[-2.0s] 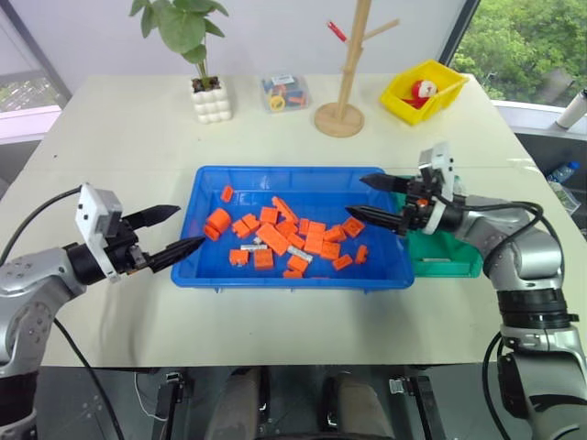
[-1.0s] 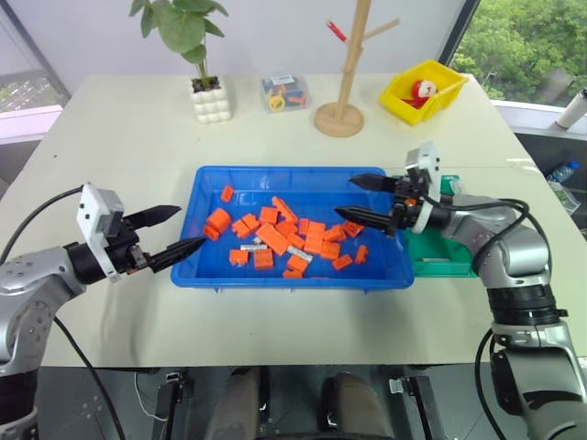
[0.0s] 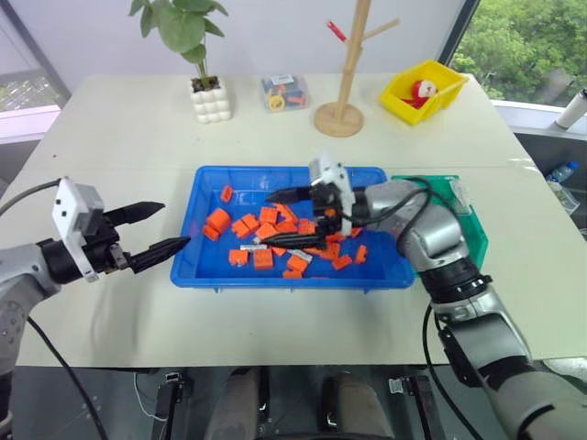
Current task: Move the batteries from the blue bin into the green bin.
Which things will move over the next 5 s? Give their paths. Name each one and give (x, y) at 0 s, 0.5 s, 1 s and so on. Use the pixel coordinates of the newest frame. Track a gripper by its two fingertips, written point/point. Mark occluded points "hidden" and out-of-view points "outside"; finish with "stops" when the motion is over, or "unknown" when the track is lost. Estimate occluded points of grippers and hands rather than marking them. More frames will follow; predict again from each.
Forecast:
silver battery: (254, 247) (252, 247) (251, 248) (252, 247) (251, 248) (254, 241) (256, 234) (252, 232) (246, 231) (241, 229) hidden
long orange brick: (273, 238) (271, 238) (271, 238) (271, 238) hidden hidden hidden hidden hidden (287, 232) (288, 231)
left gripper: (165, 205)/(191, 238) (183, 225)/(209, 260) (185, 219)/(212, 253) (186, 217)/(214, 250) (185, 217)/(214, 250) (185, 216)/(213, 248) (184, 214)/(213, 247) (185, 215)/(214, 247) (187, 216)/(215, 247) (188, 216)/(216, 247) (206, 201)/(230, 233)
right gripper: (265, 199)/(260, 241) (244, 223)/(244, 263) (243, 224)/(249, 262) (250, 238)/(250, 270) (257, 241)/(254, 276) (256, 235)/(255, 269) (256, 229)/(255, 262) (251, 229)/(249, 256) (244, 229)/(243, 247) (238, 229)/(236, 239) (266, 186)/(263, 195)

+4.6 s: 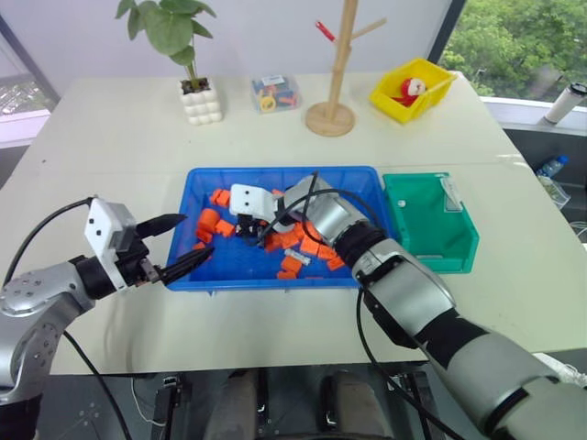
silver battery: (242, 227) hidden hidden hidden hidden (418, 240) hidden hidden hidden hidden hidden
long orange brick: (286, 232) (289, 231) (292, 230) (292, 230) (291, 230) (291, 230) (291, 230) (291, 230) (291, 230) (280, 230) (270, 230)
left gripper: (188, 216)/(216, 247) (210, 197)/(233, 230) (233, 178)/(251, 212) (256, 173)/(271, 205) (260, 171)/(275, 201) (233, 159)/(253, 188) (222, 168)/(244, 197) (210, 177)/(235, 206) (201, 184)/(227, 213) stops
right gripper: (238, 226)/(237, 235) (272, 176)/(270, 186) (306, 126)/(304, 137) (385, 164)/(381, 172) (437, 182)/(425, 191) (439, 128)/(399, 148) (389, 158)/(355, 180) (338, 189)/(311, 212) (297, 214)/(275, 238) (285, 215)/(268, 235) (273, 217)/(261, 231)

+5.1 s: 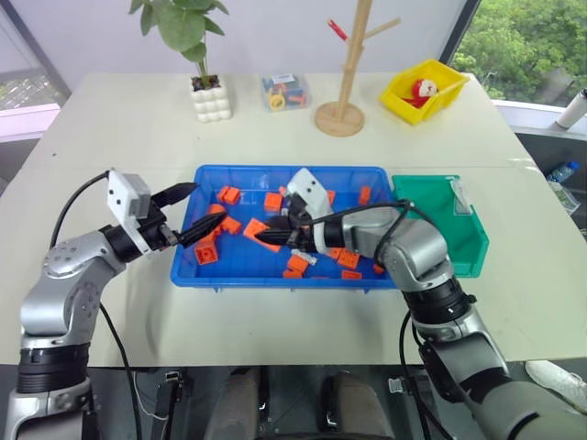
silver battery: (283, 218) (283, 218) (283, 218) (277, 220) (270, 223) (318, 161) (391, 163) (430, 194) (433, 220) hidden hidden
long orange brick: (263, 235) (259, 249) (255, 264) (257, 261) (259, 257) stops
left gripper: (198, 185)/(227, 214) (201, 191)/(228, 220) (205, 196)/(228, 226) (205, 197)/(229, 228) (205, 200)/(229, 231) (228, 181)/(249, 212) (258, 173)/(273, 204) (273, 170)/(284, 204) (266, 178)/(276, 215) (253, 193)/(264, 232) (246, 196)/(261, 234)
right gripper: (266, 223)/(254, 236) (277, 218)/(259, 238) (288, 214)/(264, 241) (283, 218)/(267, 237) (276, 221)/(269, 228) (324, 159)/(316, 167) (396, 163)/(387, 171) (440, 180)/(420, 192) (415, 189)/(384, 214) (344, 211)/(329, 247) (317, 231)/(311, 271)

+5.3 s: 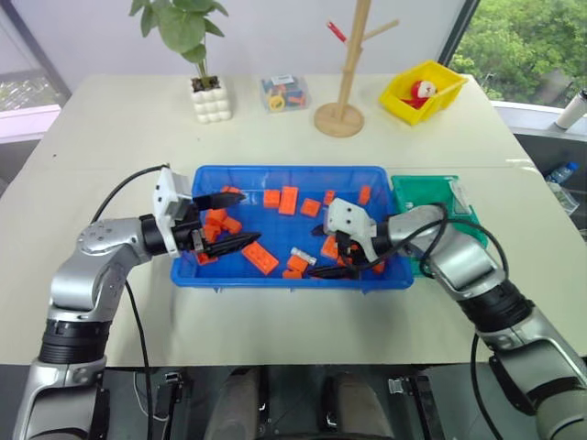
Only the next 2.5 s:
silver battery: hidden hidden hidden (429, 245) (431, 246) (439, 251)
silver battery: (304, 256) (307, 253) (321, 233) (387, 163) (445, 189) (464, 193)
left gripper: (246, 196)/(261, 234) (244, 193)/(261, 230) (247, 188)/(264, 224) (271, 164)/(285, 199) (290, 165)/(301, 201) (289, 164)/(300, 201)
right gripper: (311, 232)/(307, 272) (303, 245)/(300, 266) (315, 227)/(312, 236) (384, 158)/(379, 167) (443, 182)/(430, 193) (462, 176)/(426, 201)

